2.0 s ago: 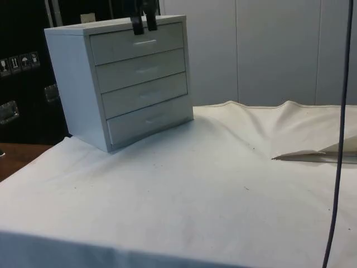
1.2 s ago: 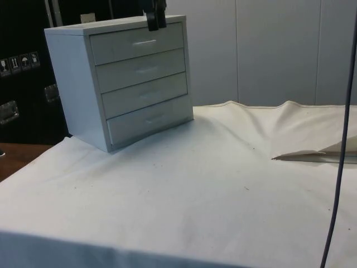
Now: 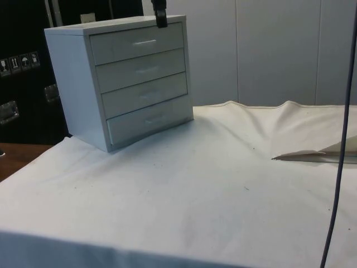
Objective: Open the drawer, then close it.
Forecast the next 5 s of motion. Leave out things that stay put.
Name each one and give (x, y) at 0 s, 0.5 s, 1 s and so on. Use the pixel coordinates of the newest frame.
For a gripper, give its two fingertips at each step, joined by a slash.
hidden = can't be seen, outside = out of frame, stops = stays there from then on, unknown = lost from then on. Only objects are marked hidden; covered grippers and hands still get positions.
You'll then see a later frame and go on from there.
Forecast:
black two-finger gripper: (162, 26)/(161, 25) (163, 26)/(157, 25) (163, 27)/(154, 25) (163, 29)/(152, 26) (165, 32)/(150, 28) (165, 34)/(148, 29) (164, 36)/(145, 30) (163, 39)/(143, 30) (163, 42)/(142, 32) (163, 46)/(141, 34) (163, 51)/(142, 37)

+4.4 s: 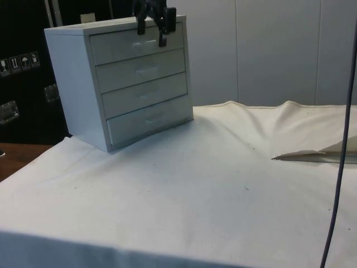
light grey metal drawer: (138, 43) (138, 43) (138, 43) (138, 43) (138, 43) (140, 45) (140, 43) (141, 42) (143, 43) (145, 44) (147, 44)
black two-finger gripper: (162, 45)/(141, 33) (163, 50)/(142, 36) (164, 54)/(142, 39) (165, 57)/(142, 41) (160, 57)/(145, 46) (153, 52)/(151, 50) (154, 49)/(151, 47) (155, 48)/(153, 46) (159, 49)/(157, 47) (163, 50)/(160, 48) (168, 51)/(165, 49)

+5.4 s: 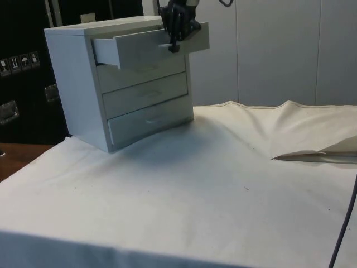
light grey metal drawer: (151, 45) (154, 46) (157, 46) (158, 46) (158, 46) (157, 52) (157, 58) stops
black two-finger gripper: (175, 52)/(172, 50) (182, 53)/(180, 51) (188, 53)/(185, 52) (190, 54)/(187, 52) (190, 54)/(187, 52) (194, 54)/(186, 49) (202, 55)/(184, 43) (211, 60)/(184, 42) (218, 71)/(190, 53) (227, 84)/(198, 67) (233, 90)/(202, 74)

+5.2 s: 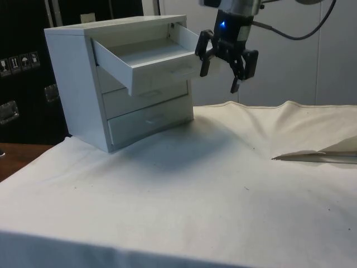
black two-finger gripper: (234, 92)/(203, 75) (235, 95)/(204, 79) (224, 97)/(210, 89) (215, 92)/(211, 90) (207, 87)/(205, 86) (199, 82)/(197, 80) (192, 76)/(190, 75) (188, 73)/(186, 71) (185, 71)/(183, 70) (181, 70)/(178, 68) (178, 65)/(175, 64)

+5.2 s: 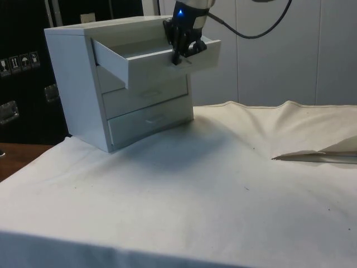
light grey metal drawer: (155, 56) (154, 53) (152, 49) (151, 47) (149, 45) (148, 45) (146, 45) (143, 44) (141, 43) stops
black two-finger gripper: (176, 64)/(174, 62) (172, 58)/(171, 56) (168, 52)/(167, 50) (165, 46)/(164, 44) (162, 41)/(161, 39) (159, 39)/(157, 37) (154, 40)/(153, 38) (149, 39)/(148, 37) (144, 39)/(142, 37) (140, 38)/(138, 36) (141, 36)/(139, 34)

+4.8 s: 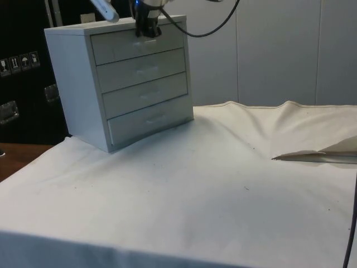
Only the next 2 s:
black two-finger gripper: (138, 36)/(137, 35) (145, 35)/(143, 34) (151, 35)/(150, 33) (155, 33)/(153, 31) (156, 36)/(151, 28)

